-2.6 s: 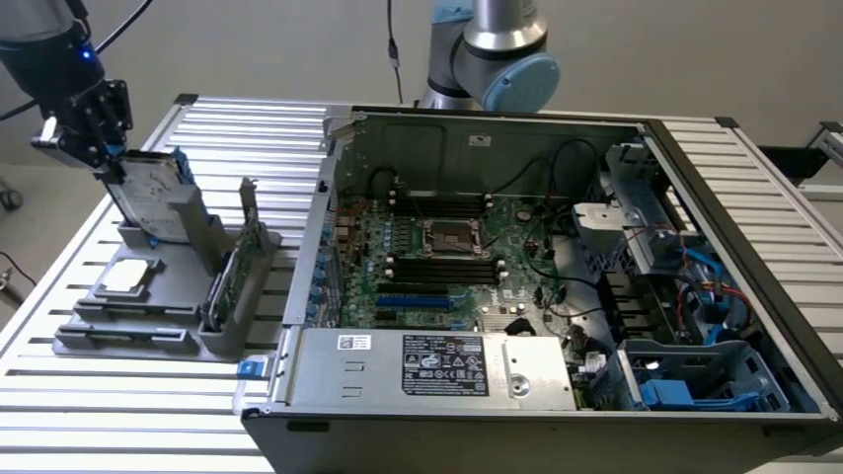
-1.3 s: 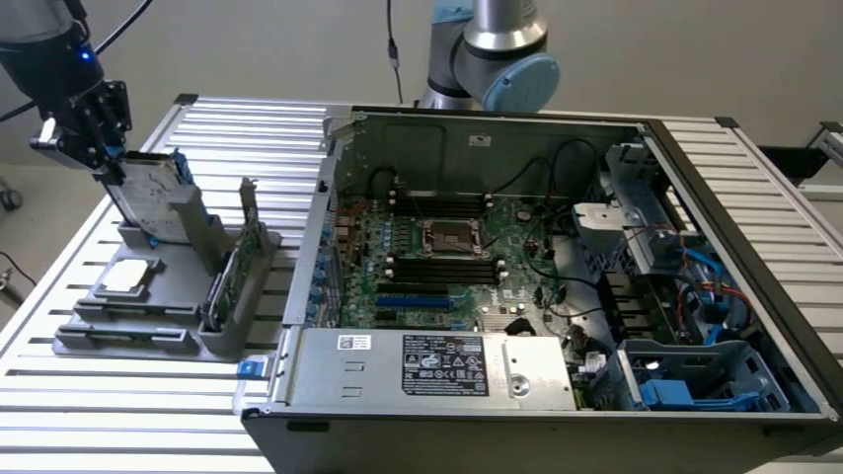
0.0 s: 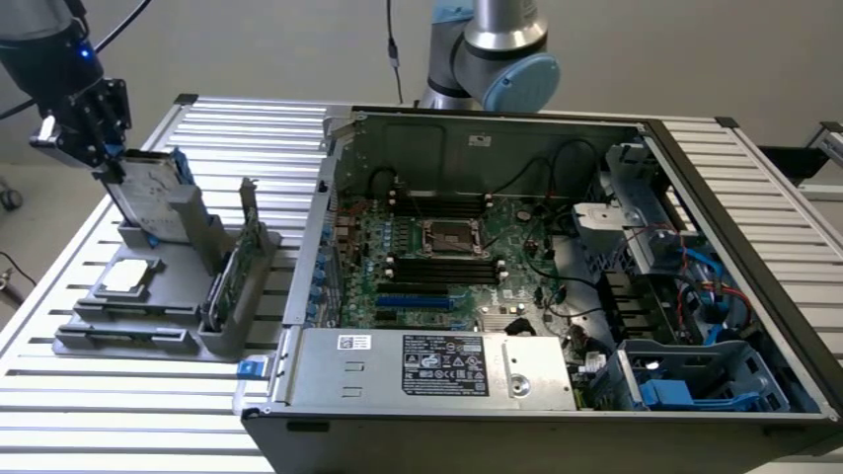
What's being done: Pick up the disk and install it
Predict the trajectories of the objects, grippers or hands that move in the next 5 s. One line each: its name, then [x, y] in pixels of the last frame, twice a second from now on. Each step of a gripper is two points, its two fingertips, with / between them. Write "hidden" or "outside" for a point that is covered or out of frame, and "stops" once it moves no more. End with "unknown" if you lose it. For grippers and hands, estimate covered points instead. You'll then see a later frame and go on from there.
hard disk in blue caddy: [161, 200] [158, 194] [153, 182] [146, 167] [150, 151] [153, 136] [157, 120] [172, 107] [188, 94] [204, 81] [220, 70]
gripper: [128, 174]/[119, 186] [126, 169]/[117, 181] [120, 157]/[111, 169] [113, 142]/[103, 154] [110, 126]/[99, 138] [114, 109]/[104, 121] [125, 91]/[115, 103] [138, 73]/[127, 84] [153, 58]/[143, 69] [171, 46]/[161, 57] [191, 39]/[182, 50]

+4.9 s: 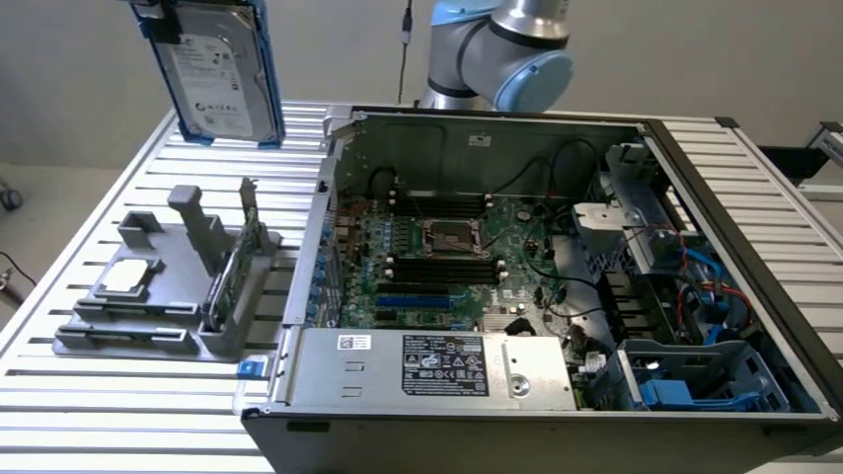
hard disk in blue caddy: [216, 71] [238, 67] [260, 64] [282, 60] [304, 56] [328, 58] [352, 60] [376, 63] [400, 66] [424, 71] [444, 77]
gripper: [187, 40]/[178, 51] [209, 35]/[200, 46] [231, 29]/[223, 40] [254, 24]/[247, 35] [276, 23]/[270, 34] [300, 25]/[295, 36] [324, 28]/[319, 40] [348, 32]/[345, 44] [373, 36]/[371, 48] [398, 40]/[397, 52] [416, 46]/[415, 59]

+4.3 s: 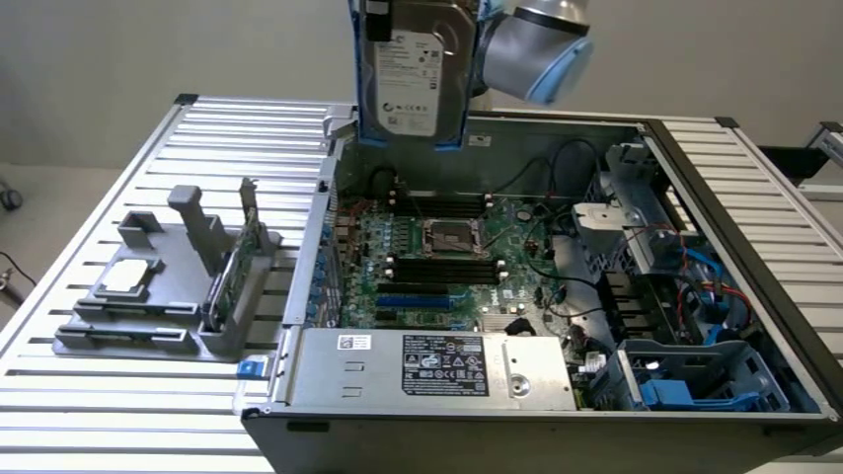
hard disk in blue caddy: [415, 68] [437, 74] [451, 82] [463, 90] [475, 101] [488, 111] [502, 119] [521, 128] [542, 138] [563, 147] [584, 157]
gripper: [389, 38]/[387, 50] [410, 43]/[409, 56] [423, 50]/[422, 63] [429, 58]/[429, 72] [440, 69]/[440, 84] [452, 78]/[453, 94] [466, 87]/[467, 103] [483, 95]/[485, 112] [503, 103]/[506, 121] [523, 112]/[527, 131] [543, 122]/[548, 142]

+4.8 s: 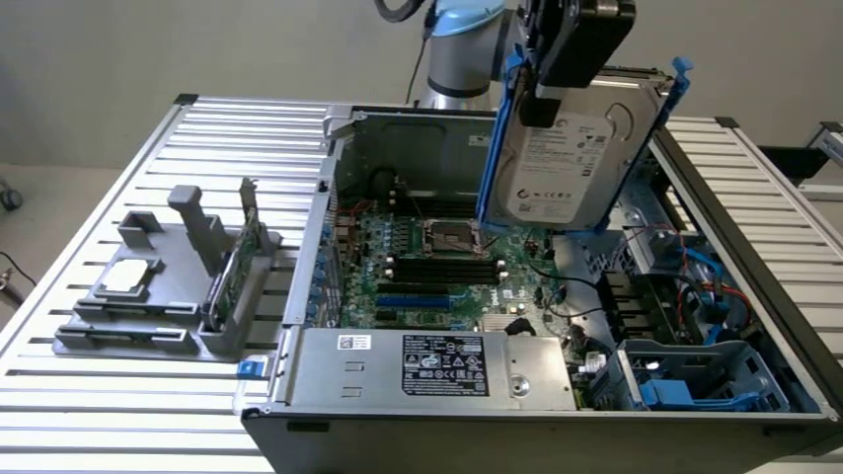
hard disk in blue caddy: [576, 153] [597, 164] [618, 176] [638, 188] [657, 200] [674, 215] [689, 231] [705, 246] [726, 262] [740, 274] [750, 284]
gripper: [535, 118]/[539, 138] [555, 129]/[560, 149] [574, 140]/[581, 161] [592, 152]/[600, 174] [608, 165]/[617, 190] [620, 182]/[630, 208] [638, 198]/[649, 226] [658, 213]/[671, 242] [684, 225]/[698, 255] [707, 236]/[722, 266] [725, 243]/[741, 274]

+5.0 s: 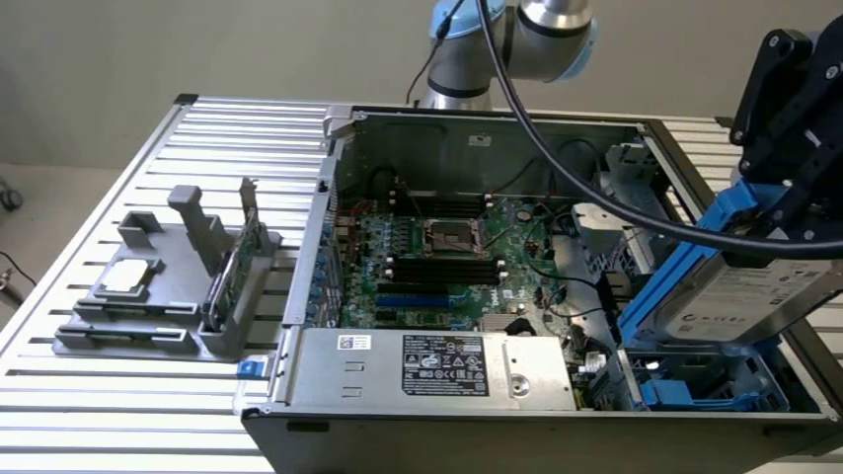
hard disk in blue caddy: [750, 284] [752, 291] [753, 297] [753, 301] [752, 305] [750, 311] [750, 315] [751, 318] stops
gripper: [725, 243]/[741, 274] [731, 249]/[747, 279] [733, 253]/[751, 284] [734, 257]/[752, 288] [733, 261]/[750, 292] [732, 267]/[749, 298] [735, 271]/[752, 303] [736, 274]/[754, 307] [736, 276]/[754, 308] stops

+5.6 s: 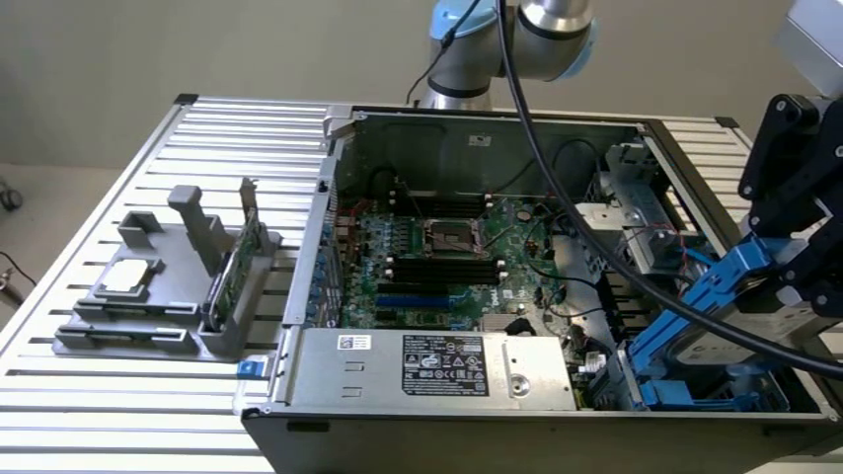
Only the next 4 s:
hard disk in blue caddy: [748, 327] [746, 329] [743, 331] [740, 334] [737, 336] [734, 339] [730, 342] [723, 347] [710, 359]
gripper: [734, 284]/[751, 316] [731, 287]/[748, 319] [729, 290]/[746, 322] [726, 293]/[742, 324] [723, 295]/[739, 326] [719, 296]/[735, 328] [715, 298]/[730, 328] [711, 298]/[726, 329] [707, 298]/[722, 330]

